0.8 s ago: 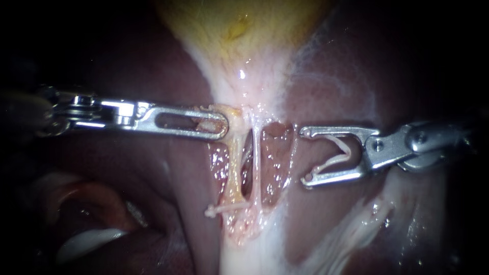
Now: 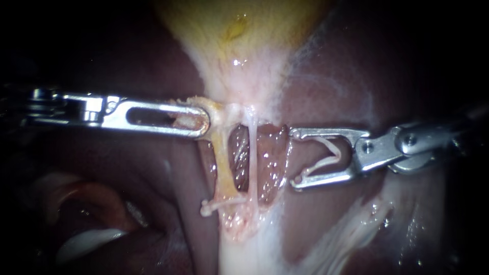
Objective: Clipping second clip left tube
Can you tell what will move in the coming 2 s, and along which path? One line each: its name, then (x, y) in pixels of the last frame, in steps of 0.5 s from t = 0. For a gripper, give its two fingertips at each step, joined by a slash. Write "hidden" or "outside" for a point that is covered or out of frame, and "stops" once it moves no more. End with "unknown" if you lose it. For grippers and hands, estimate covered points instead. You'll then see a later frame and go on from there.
white surgical clip: (320, 157) (274, 170) (242, 185) (226, 193) (219, 192)
right gripper: (290, 133)/(293, 184) (248, 149)/(246, 199) (217, 166)/(216, 213) (199, 177)/(200, 219) (194, 186)/(193, 202)

